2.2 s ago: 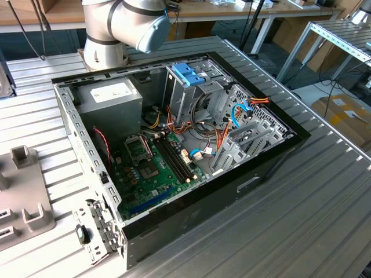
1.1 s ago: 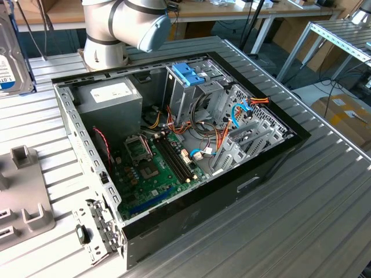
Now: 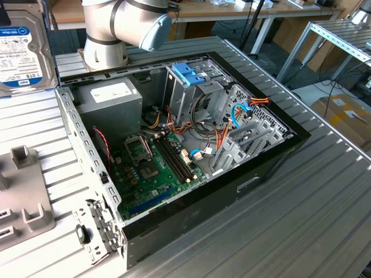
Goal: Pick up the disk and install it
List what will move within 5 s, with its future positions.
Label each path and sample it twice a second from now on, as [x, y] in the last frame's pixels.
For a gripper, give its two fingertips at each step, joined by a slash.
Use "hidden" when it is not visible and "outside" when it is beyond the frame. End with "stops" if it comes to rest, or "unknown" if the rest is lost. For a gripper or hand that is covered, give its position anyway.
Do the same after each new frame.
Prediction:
hard disk in blue caddy: [13, 50] [24, 49] [37, 47] [53, 46] [70, 44] [93, 42] [104, 41] [113, 40] [123, 38] [134, 37] [144, 36]
gripper: [2, 21]/[5, 30] [18, 19]/[21, 28] [32, 18]/[36, 27] [47, 17]/[51, 26] [68, 16]/[72, 24] [90, 14]/[95, 22] [105, 13]/[110, 20] [117, 12]/[123, 19] [126, 12]/[131, 19] [137, 11]/[143, 18] [148, 10]/[154, 17]

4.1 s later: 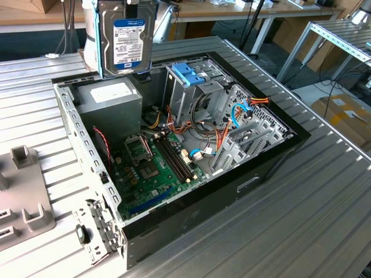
hard disk in blue caddy: [125, 38] [136, 37] [146, 36] [157, 35] [167, 34] [177, 33] [186, 32] [194, 31] [197, 31] [199, 32] [201, 33]
gripper: [127, 11]/[133, 18] [139, 11]/[145, 17] [150, 10]/[156, 16] [161, 9]/[168, 16] [170, 9]/[176, 15] [179, 8]/[185, 14] [190, 7]/[196, 13] [198, 7]/[205, 12] [200, 7]/[207, 13] [202, 8]/[208, 14] [204, 10]/[211, 16]

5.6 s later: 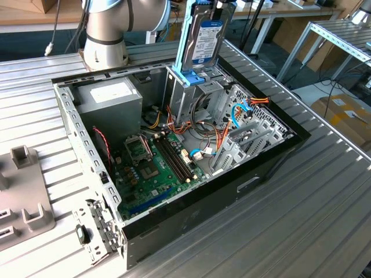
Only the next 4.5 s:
hard disk in blue caddy: [205, 36] [210, 40] [215, 46] [221, 51] [225, 54] [228, 57] [231, 60] [232, 58] [234, 58] [237, 58]
gripper: [208, 13]/[215, 19] [214, 17]/[221, 23] [218, 20]/[226, 27] [226, 26]/[234, 33] [230, 30]/[238, 36] [233, 32]/[242, 39] [236, 34]/[245, 41] [237, 32]/[246, 39] [240, 30]/[248, 37] [243, 33]/[252, 40]

